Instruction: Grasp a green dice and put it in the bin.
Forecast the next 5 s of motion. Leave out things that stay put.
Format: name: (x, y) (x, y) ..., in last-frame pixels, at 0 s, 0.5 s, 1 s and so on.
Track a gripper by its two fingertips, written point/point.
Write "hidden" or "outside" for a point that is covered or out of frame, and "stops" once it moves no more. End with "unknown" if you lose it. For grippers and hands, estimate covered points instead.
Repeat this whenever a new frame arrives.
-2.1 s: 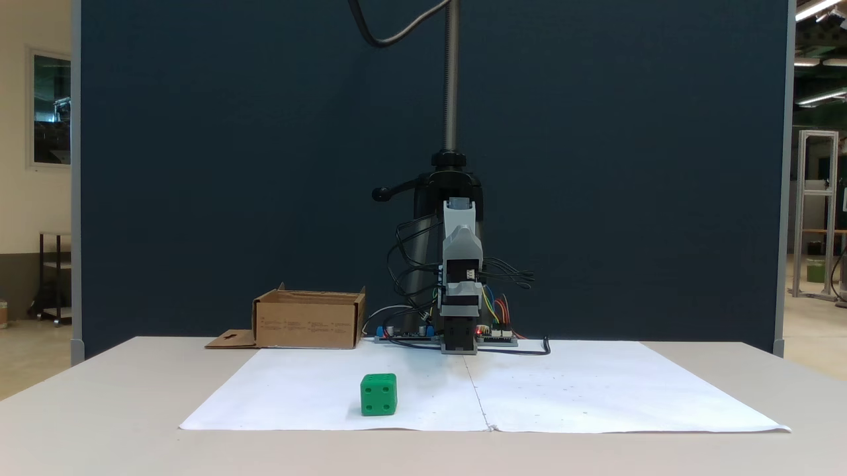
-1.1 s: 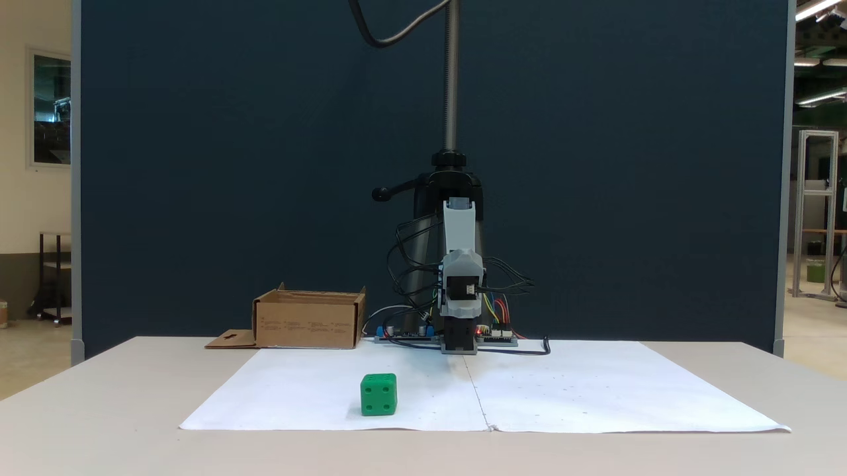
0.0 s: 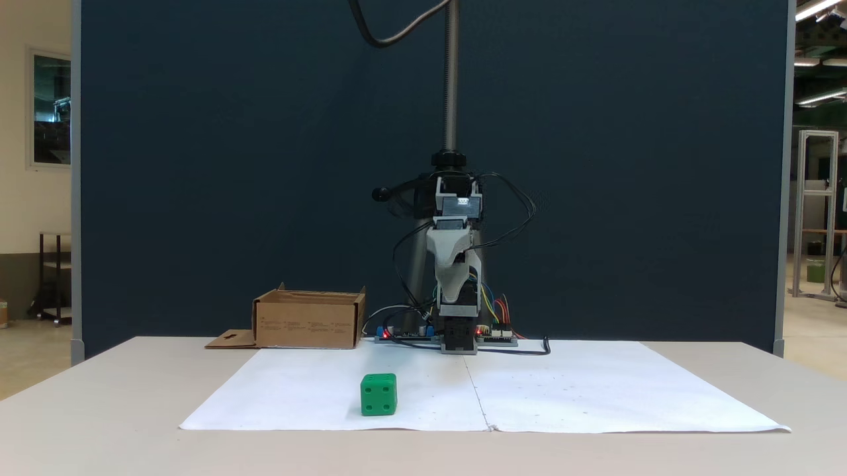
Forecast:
gripper: (454, 200)/(454, 243) (411, 238)/(420, 267) (370, 255)/(393, 283) (324, 272)/(359, 300) (312, 319)/(351, 342) (335, 347)/(372, 365) (327, 378)/(366, 392) (315, 376)/(355, 394) (315, 391)/(356, 406) (315, 391)/(355, 406) (311, 392)/(345, 406)

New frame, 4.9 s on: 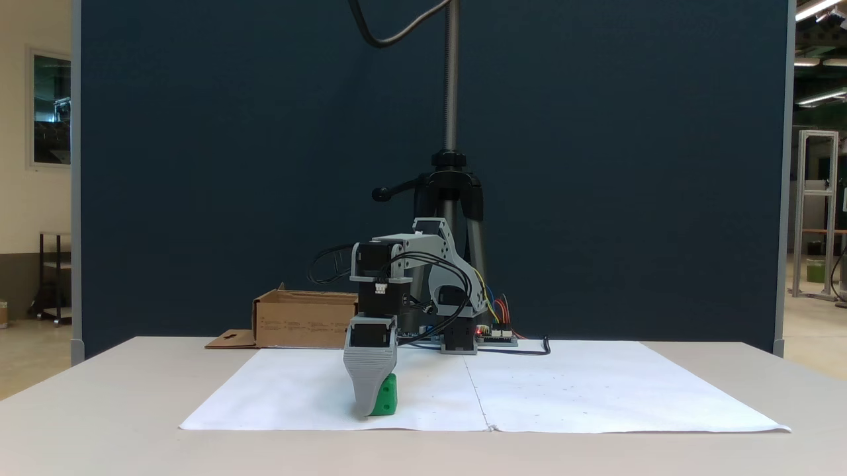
green dice: (379, 394) (379, 394) (379, 394) (374, 384) (353, 333) (332, 282) (319, 250) (330, 286) (316, 287) hidden hidden
gripper: (311, 391)/(348, 406) (315, 394)/(343, 407) (319, 394)/(347, 407) (334, 400)/(353, 409) (274, 227)/(291, 246) (239, 176)/(251, 193) (261, 223)/(272, 235) (277, 272)/(286, 282) (265, 265)/(275, 278) (255, 249)/(270, 273) (255, 146)/(261, 185)

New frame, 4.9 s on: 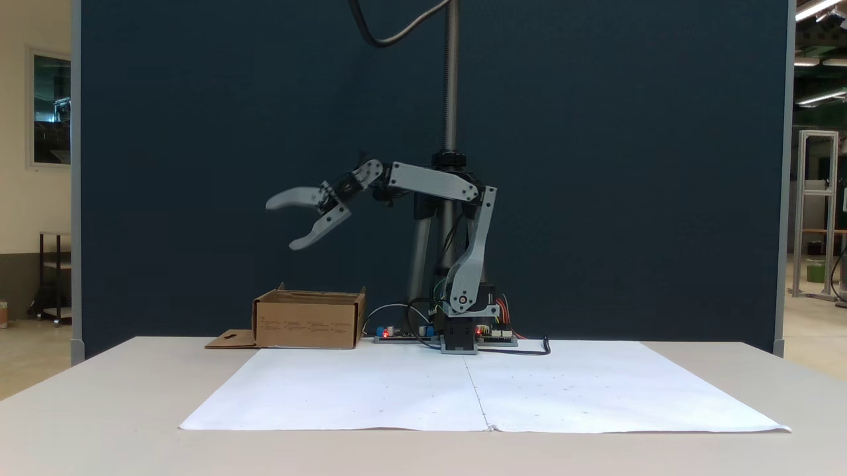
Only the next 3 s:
gripper: (254, 155)/(261, 191) (333, 127)/(334, 175) (490, 197)/(483, 241) (468, 286)/(470, 325) (464, 252)/(468, 294) (463, 222)/(468, 262) (462, 196)/(467, 231)

